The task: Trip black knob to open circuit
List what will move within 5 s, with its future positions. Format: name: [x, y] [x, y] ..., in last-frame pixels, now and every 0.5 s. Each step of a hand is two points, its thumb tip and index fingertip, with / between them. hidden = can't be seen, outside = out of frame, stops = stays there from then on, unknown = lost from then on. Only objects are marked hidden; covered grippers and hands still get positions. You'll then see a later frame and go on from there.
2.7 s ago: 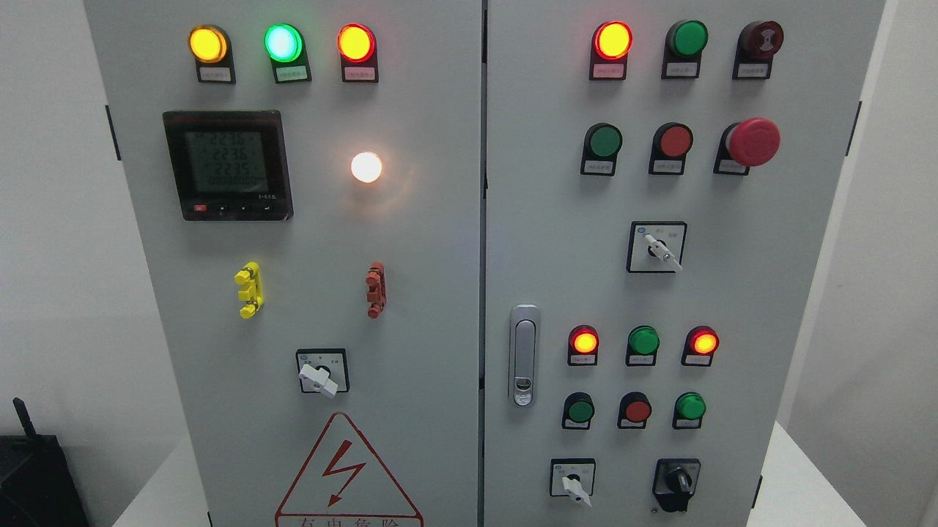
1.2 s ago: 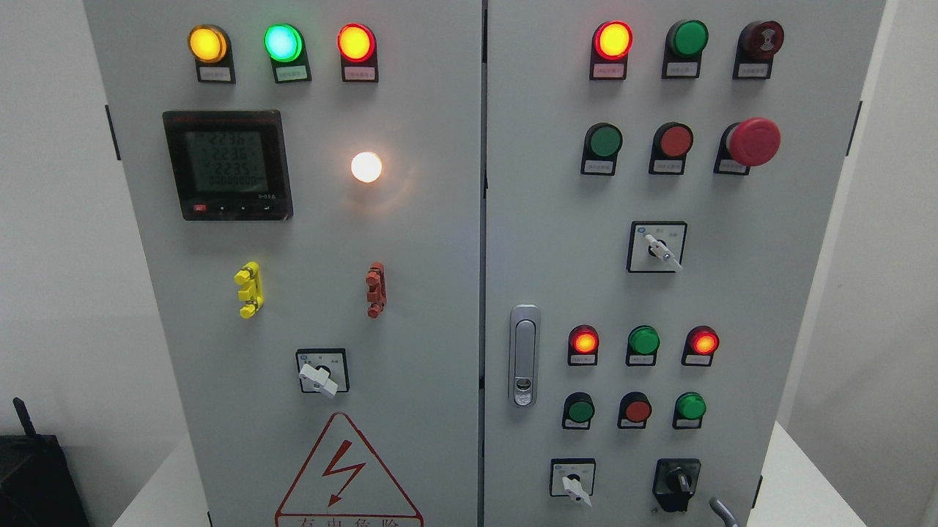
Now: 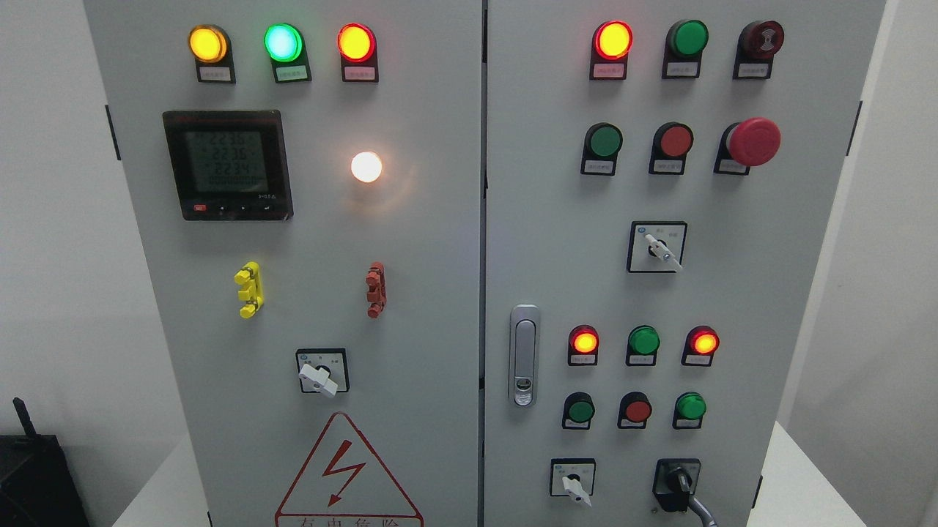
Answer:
right robot hand: [696, 526]/[692, 501] [693, 526]/[690, 501] [691, 526]/[688, 501] [685, 526]/[684, 504] stops

